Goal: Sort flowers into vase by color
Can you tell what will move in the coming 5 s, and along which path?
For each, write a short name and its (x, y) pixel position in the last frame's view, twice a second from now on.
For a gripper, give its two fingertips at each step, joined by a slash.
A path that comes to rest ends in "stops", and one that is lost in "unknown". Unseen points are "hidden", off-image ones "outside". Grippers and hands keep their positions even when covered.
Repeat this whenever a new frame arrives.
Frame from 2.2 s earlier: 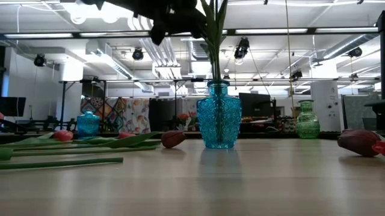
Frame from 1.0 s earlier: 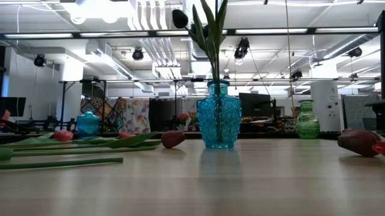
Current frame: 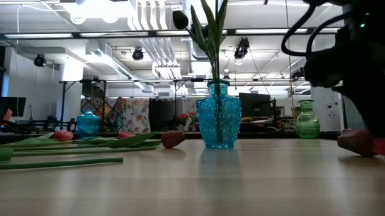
dark red tulip: (368, 143) (361, 113) (354, 82) (334, 56) (294, 37) (254, 18) (258, 24) (280, 34) (286, 43) (285, 54) (289, 63)
bright red flower: (381, 148) (377, 148) (374, 149) (372, 150) stops
robot's left gripper: outside outside outside outside outside outside (137, 4)/outside (141, 40)/(142, 38) (142, 33)/(143, 30) (138, 25)/(139, 22) (136, 22)/(137, 19)
robot's right gripper: outside outside (383, 136)/(384, 136) (282, 11)/(282, 11) outside (254, 3)/(254, 3) (260, 17)/(260, 17) (279, 27)/(279, 27) (280, 34)/(280, 34) (277, 42)/(278, 42) (281, 52)/(281, 52)

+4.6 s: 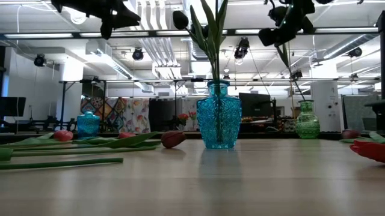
dark red tulip: (285, 56) (290, 65) (290, 70) (290, 76) (291, 79) stops
dark red tulip: (365, 137) (365, 137) (365, 137) (365, 137) (365, 137) (365, 137) (365, 137) (364, 137) (359, 136) (319, 80) (307, 38)
robot's left gripper: (138, 23)/(139, 19) (135, 23)/(137, 20) (135, 22)/(136, 18) (128, 17)/(129, 14) (126, 15)/(127, 12) (125, 7)/(126, 3) (129, 0)/outside (138, 7)/(138, 2) stops
robot's right gripper: (278, 46)/(278, 46) (281, 52)/(281, 52) (283, 63)/(283, 63) (282, 64)/(287, 61) (282, 57)/(290, 55) (302, 58)/(314, 59) (327, 99)/(339, 98) (358, 136)/(365, 134) (355, 140)/(357, 140) (296, 87)/(296, 87) (305, 21)/(305, 21)

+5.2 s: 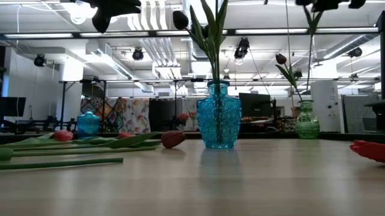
dark red tulip: (312, 29) (307, 44) (304, 56) (303, 65) (300, 67) (303, 69) (306, 71) (309, 73) stops
robot's left gripper: (139, 9)/(139, 4) (138, 1)/outside (138, 5)/(138, 0) (137, 2)/outside (136, 2)/outside (128, 18)/(129, 14) (125, 20)/(126, 16) (110, 15)/(110, 10) (91, 21)/(92, 16) (85, 64)/(86, 60) (126, 78)/(122, 69)
robot's right gripper: (305, 19)/(305, 19) (303, 32)/(303, 32) (302, 47)/(302, 47) (300, 54)/(300, 54) (294, 52)/(303, 52) (295, 53)/(306, 52) (298, 53)/(309, 52) (303, 60)/(315, 60) (302, 52)/(314, 54) (280, 26)/(289, 33) (273, 17)/(282, 27)

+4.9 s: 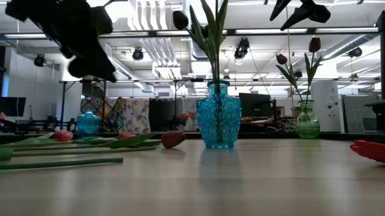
dark red tulip: (125, 142) (125, 142) (125, 142) (118, 120) (105, 14) (144, 38) (182, 62) (233, 147) (247, 165) (247, 165) (276, 116)
robot's left gripper: (115, 79)/(113, 70) (126, 125)/(124, 124) (129, 151)/(129, 152) (122, 122)/(122, 122) (100, 21)/(100, 21) (183, 29)/(183, 29) (236, 107)/(236, 107) (245, 109)/(262, 91) (118, 82)/(139, 72) (54, 91)/(57, 92) (18, 103)/(15, 105)
robot's right gripper: (272, 20)/(281, 29) (277, 9)/(285, 19) (278, 10)/(286, 20) (278, 10)/(286, 20) (277, 10)/(284, 19) outside outside outside (336, 41)/(362, 67) (247, 111)/(277, 128) (230, 127)/(257, 143)

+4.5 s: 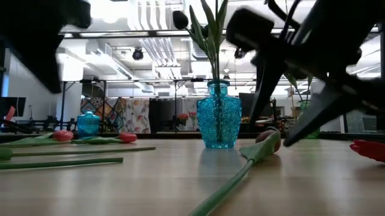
dark red tulip: (247, 165) (276, 116) (305, 66) (324, 24) (306, 8) (291, 5) (273, 6) (273, 14) (283, 33) (287, 48) (289, 58)
robot's left gripper: (54, 91)/(57, 92) (18, 103)/(15, 105) (4, 93)/outside outside outside (138, 33)/(139, 26) (171, 49)/(171, 44) (148, 56)/(147, 51) (140, 46)/(139, 43) (119, 36)/(118, 31) (112, 22)/(111, 16)
robot's right gripper: (247, 111)/(277, 128) (230, 127)/(257, 143) (270, 120)/(271, 121) (302, 28)/(302, 28) outside outside outside outside (281, 24)/(281, 24) (284, 37)/(284, 37) (285, 45)/(285, 45)

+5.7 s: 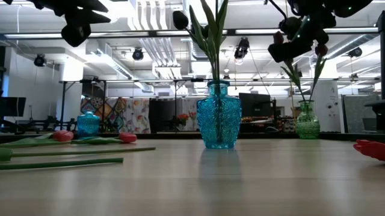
robot's left gripper: (109, 19)/(107, 13) (91, 11)/(90, 4) (90, 11)/(89, 5) (91, 14)/(91, 9) (85, 20)/(85, 15) (75, 37)/(76, 31) (58, 35)/(60, 21) outside outside outside outside
robot's right gripper: (286, 59)/(289, 58) (285, 64)/(293, 61) (286, 59)/(289, 58) (288, 61)/(288, 61) (287, 66)/(294, 64) (293, 64)/(307, 63) (293, 41)/(306, 46) (301, 13)/(307, 25) (319, 16)/(329, 27) (321, 26)/(335, 35) (326, 29)/(336, 38)

